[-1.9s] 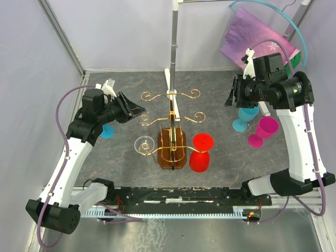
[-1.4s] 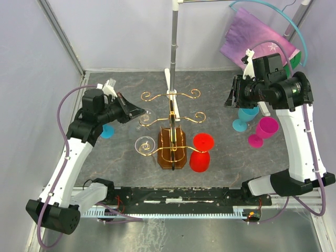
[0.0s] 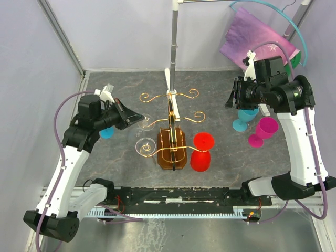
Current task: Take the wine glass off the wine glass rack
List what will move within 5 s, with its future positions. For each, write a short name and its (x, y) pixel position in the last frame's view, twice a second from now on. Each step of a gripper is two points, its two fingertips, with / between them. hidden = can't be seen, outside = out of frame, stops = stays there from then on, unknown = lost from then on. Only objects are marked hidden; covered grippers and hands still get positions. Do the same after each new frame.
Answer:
clear wine glass: (138, 133) (149, 121) (153, 109) (154, 98) (153, 89) stops
tall clear flute glass: (150, 157) (150, 156) (146, 154) (144, 153) stops
robot's left gripper: (143, 117)/(143, 117) (149, 108)/(149, 108) (150, 87)/(150, 87) (149, 83)/(149, 83) (148, 82)/(148, 82) (145, 88)/(145, 88) (145, 89)/(145, 89) (145, 90)/(145, 90) (145, 91)/(145, 91) (145, 92)/(145, 92) (146, 87)/(143, 98)
robot's right gripper: (226, 105)/(232, 106) (226, 105)/(232, 106) (222, 105)/(231, 106) (216, 106)/(225, 107) (190, 89)/(195, 104) (175, 74)/(175, 99) (164, 73)/(165, 98) (159, 71)/(159, 95) (156, 70)/(156, 91) (156, 68)/(156, 87) (156, 68)/(155, 87)

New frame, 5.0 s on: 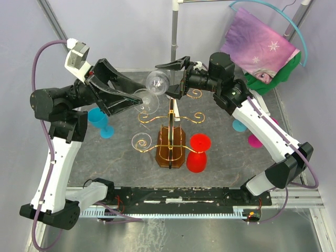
clear wine glass: (154, 88) (154, 89) (174, 81) (193, 74) (214, 69) (223, 65) (232, 72) (225, 88) stops
robot's left gripper: (146, 86)/(142, 99) (146, 82)/(143, 101) (121, 66)/(132, 76) (103, 67)/(117, 70) (101, 72)/(115, 75) (103, 76)/(117, 78) (104, 77)/(118, 80) (110, 81)/(124, 83) (114, 83)/(128, 83) (119, 82)/(132, 80) (121, 85)/(134, 82)
robot's right gripper: (156, 68)/(155, 87) (156, 70)/(156, 89) (164, 67)/(164, 85) (199, 59)/(198, 75) (220, 55)/(221, 69) (229, 51)/(233, 64) (236, 57)/(244, 67) (222, 74)/(235, 77) (226, 72)/(239, 74) (223, 72)/(235, 74) (221, 76)/(234, 77)

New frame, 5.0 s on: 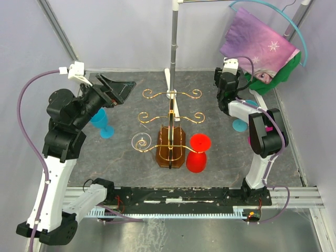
tall clear flute glass: (143, 153) (143, 153) (143, 153) (143, 153) (143, 153) (143, 153) (144, 153) (145, 153) (142, 154) (147, 150) (154, 132)
robot's left gripper: (121, 85)/(134, 82) (123, 88)/(134, 83) (118, 94)/(130, 89) (126, 105)/(131, 102) (128, 135)/(133, 132) (135, 140)/(139, 138) (141, 139)/(141, 139) (142, 139)/(142, 139) (135, 143)/(135, 143) (142, 142)/(142, 142) (149, 120)/(149, 120)
robot's right gripper: (221, 76)/(234, 77) (220, 79)/(237, 81) (225, 74)/(243, 75) (229, 58)/(245, 59) (214, 103)/(224, 105) (213, 105)/(223, 107) (215, 106)/(225, 108) (216, 107)/(226, 109) (216, 108)/(227, 110) (217, 109)/(228, 111) (218, 111)/(228, 113)

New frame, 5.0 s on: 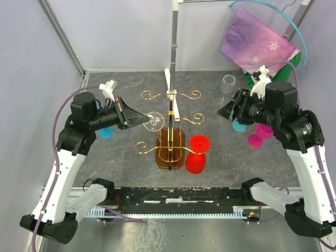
tall clear flute glass: (155, 130) (157, 119) (160, 119) (158, 117) (157, 120) (157, 120) (157, 119) (167, 110) (211, 70) (231, 72) (219, 95)
robot's left gripper: (149, 118)/(149, 118) (147, 112)/(147, 112) (143, 116)/(143, 116) (141, 116)/(141, 116) (139, 121)/(139, 121) (140, 124)/(140, 125) (140, 125)/(139, 126) (141, 120)/(136, 133) (138, 122)/(134, 136) (142, 118)/(141, 126) (141, 115)/(141, 122)
robot's right gripper: (218, 111)/(228, 113) (197, 110)/(205, 118) (171, 106)/(175, 125) (159, 104)/(163, 124) (154, 102)/(157, 120) (153, 102)/(156, 120) (155, 104)/(157, 119) (162, 95)/(164, 110) (217, 49)/(218, 62) (235, 53)/(243, 61) (216, 76)/(228, 76)

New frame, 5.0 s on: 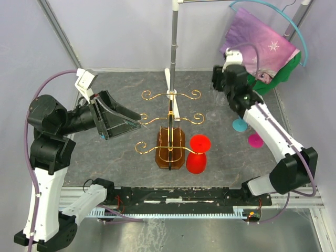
robot's left gripper: (141, 115)/(141, 121) (142, 113)/(143, 118) (146, 109)/(148, 110) (147, 109)/(149, 109) (147, 111)/(149, 110) (145, 109)/(149, 107) (146, 112)/(151, 109) (146, 115)/(152, 111) (145, 118)/(151, 115) stops
robot's right gripper: (215, 78)/(227, 78) (217, 82)/(229, 82) (214, 85)/(225, 85) (212, 88)/(225, 87) (215, 86)/(233, 86) (237, 70)/(253, 71) (213, 143)/(219, 145) (209, 150)/(214, 153) (205, 145)/(210, 148) (205, 142)/(205, 143) (205, 143)/(205, 143)

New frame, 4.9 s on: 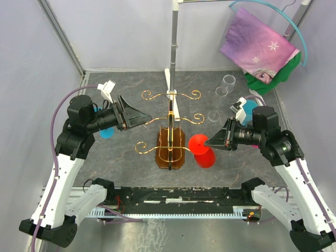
red plastic wine glass: (203, 152) (202, 158) (196, 156) (187, 139) (182, 112) (180, 108) (170, 107) (161, 110) (155, 114) stops
robot's left gripper: (146, 120)/(151, 117) (146, 121)/(151, 117) (147, 120)/(152, 116) (148, 117)/(153, 113) (149, 112)/(153, 106) (154, 98)/(154, 85) (154, 105)/(151, 87) (153, 111)/(153, 93) (154, 111)/(153, 95) (155, 113)/(153, 96) (155, 114)/(153, 97)
robot's right gripper: (205, 143)/(205, 143) (205, 148)/(205, 148) (201, 145)/(201, 145) (190, 128)/(190, 128) (188, 104)/(188, 104) (185, 117)/(185, 117) (169, 122)/(169, 122) (163, 133)/(163, 133) (155, 139)/(155, 139) (154, 140)/(154, 140) (154, 142)/(154, 142)

